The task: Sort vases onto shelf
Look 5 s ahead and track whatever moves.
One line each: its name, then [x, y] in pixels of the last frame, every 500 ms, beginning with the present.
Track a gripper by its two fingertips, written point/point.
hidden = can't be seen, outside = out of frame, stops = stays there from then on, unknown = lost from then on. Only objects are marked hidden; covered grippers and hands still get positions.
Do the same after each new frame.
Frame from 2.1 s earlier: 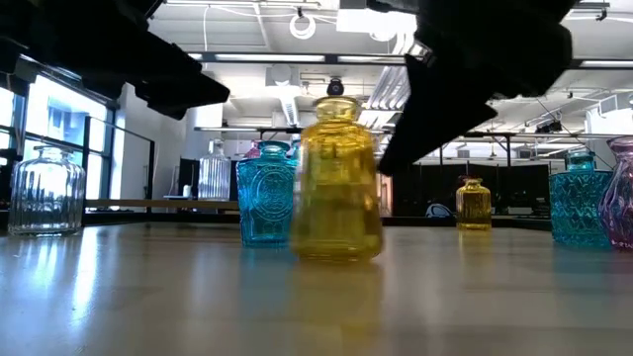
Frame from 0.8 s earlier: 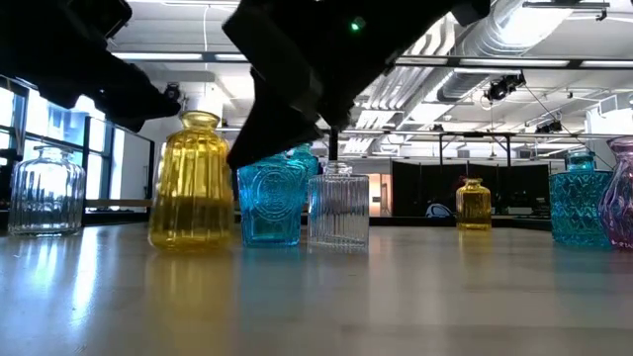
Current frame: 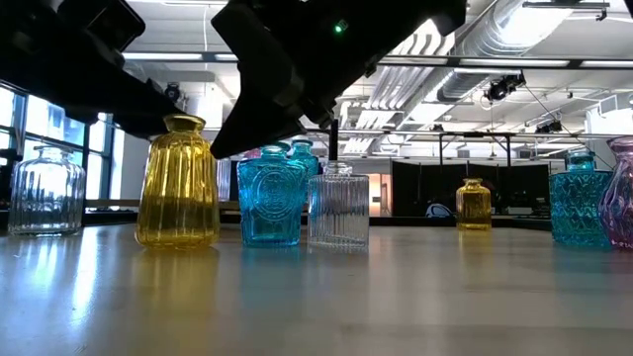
tapered yellow glass vase: [179, 183] [182, 184] [183, 144] [184, 104] [185, 64] [162, 95] [166, 136] [165, 153] [172, 155] [178, 160] [179, 169]
robot's left gripper: [198, 125]/[173, 109] [205, 131]/[189, 119] [203, 134]/[188, 127] [212, 105]/[200, 99] [195, 32]/[194, 23] [165, 69]/[176, 67] [169, 110]/[181, 110] [167, 129]/[179, 129] [175, 127]/[185, 127] [188, 133]/[196, 134] [184, 139]/[194, 142]
robot's right gripper: [215, 153]/[215, 153] [213, 150]/[213, 150] [211, 148]/[211, 148] [204, 145]/[205, 145] stops

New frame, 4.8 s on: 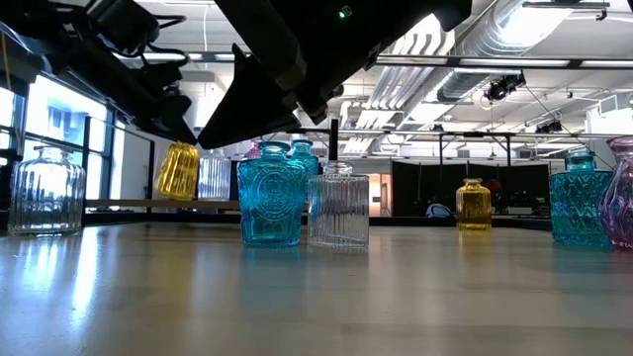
robot's left gripper: [186, 140]/[195, 142] [182, 138]/[194, 141] [181, 124]/[192, 126] [194, 126]/[196, 125] [198, 159]/[198, 159] [186, 167]/[186, 167] [171, 175]/[171, 175] [168, 173]/[168, 173] [168, 172]/[168, 172] [178, 161]/[178, 161] [175, 159]/[175, 159]

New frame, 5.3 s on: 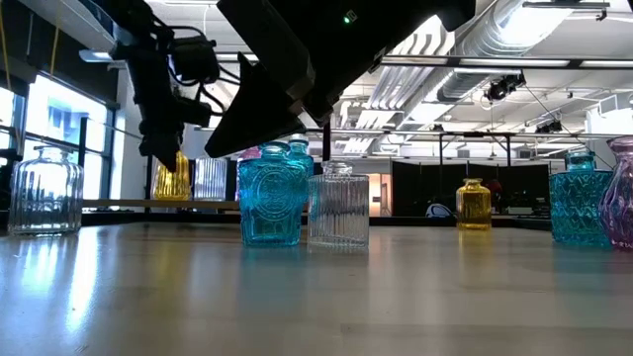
robot's left gripper: [174, 170]/[174, 170] [178, 169]/[178, 169] [173, 169]/[173, 169] [178, 154]/[178, 154] [204, 124]/[204, 124] [219, 87]/[219, 87] [215, 62]/[215, 62] [217, 71]/[217, 71] [217, 71]/[217, 70] [217, 71]/[217, 71] [217, 76]/[217, 76]
robot's right gripper: [210, 151]/[210, 151] [210, 151]/[210, 151] [210, 150]/[210, 150] [210, 150]/[210, 150] [195, 127]/[195, 127] [194, 47]/[194, 47] [256, 84]/[264, 89] [415, 98]/[424, 99] [531, 129]/[553, 126] [560, 167]/[588, 165] [559, 167]/[570, 167]

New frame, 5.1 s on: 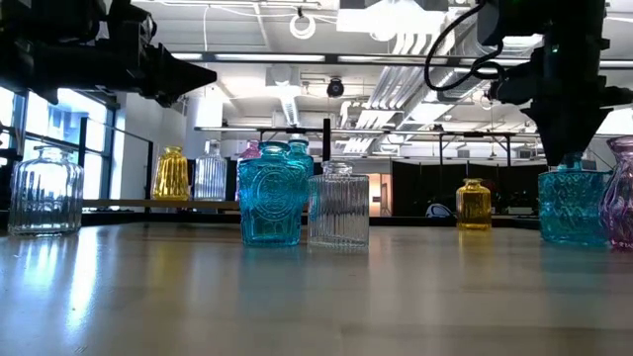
teal patterned glass vase: [573, 200] [481, 140] [361, 71] [301, 70] [289, 120] [281, 160] [284, 165] [288, 169] [294, 171] stops
robot's left gripper: [217, 76]/[217, 76] [217, 79]/[217, 79] [217, 79]/[217, 79] [217, 84]/[217, 84] [217, 87]/[217, 87] stops
robot's right gripper: [554, 167]/[564, 167] [484, 122]/[492, 128] [357, 18]/[360, 26] [301, 57]/[303, 61] [283, 84]/[285, 87] [275, 129]/[277, 130] [281, 139]/[283, 139] [285, 141]/[287, 141] [286, 141]/[289, 142] [294, 122]/[295, 122] [283, 126]/[283, 126]

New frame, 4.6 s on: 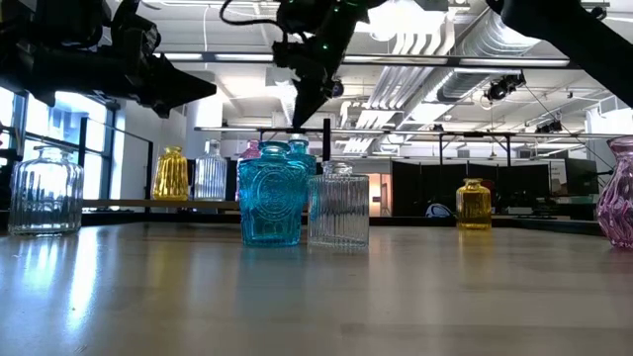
robot's left gripper: [216, 89]/[216, 89] [216, 91]/[216, 91] [214, 100]/[214, 100] [227, 95]/[227, 95] [286, 133]/[286, 133] [306, 160]/[306, 160] [299, 162]/[299, 162] [297, 163]/[297, 163] [301, 159]/[301, 159] [287, 134]/[287, 134] [261, 100]/[261, 100]
robot's right gripper: [294, 125]/[295, 126] [280, 129]/[280, 129] [275, 156]/[275, 156] [313, 119]/[313, 119] [354, 104]/[354, 104] [357, 109]/[357, 109] [359, 112]/[359, 112] [359, 112]/[359, 112] [359, 113]/[359, 113] [357, 107]/[357, 107] [338, 94]/[341, 99]

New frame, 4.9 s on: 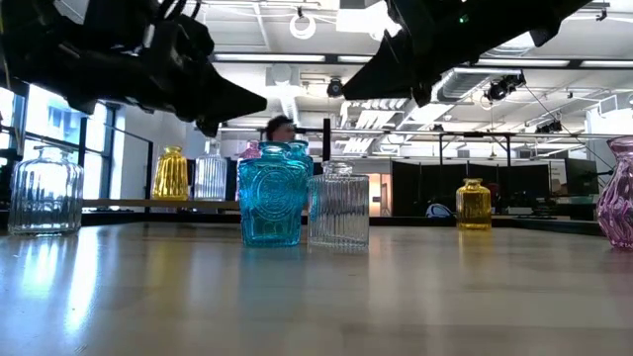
pink bulbous glass vase: [627, 194] [627, 194] [627, 194] [627, 194] [627, 194] [627, 194] [627, 194] [624, 193] [599, 183] [412, 124] [302, 152]
robot's left gripper: [266, 104]/[266, 104] [256, 94]/[256, 94] [237, 102]/[237, 102] [237, 102]/[237, 102] [238, 109]/[238, 109] stops
robot's right gripper: [343, 92]/[344, 94] [289, 85]/[300, 105] [263, 112]/[280, 128] [276, 100]/[287, 109] [454, 105]/[458, 110] [582, 108]/[605, 102] [618, 145]/outside [614, 166]/outside [584, 150]/[596, 151] [408, 91]/[415, 95] [293, 130]/[296, 130]

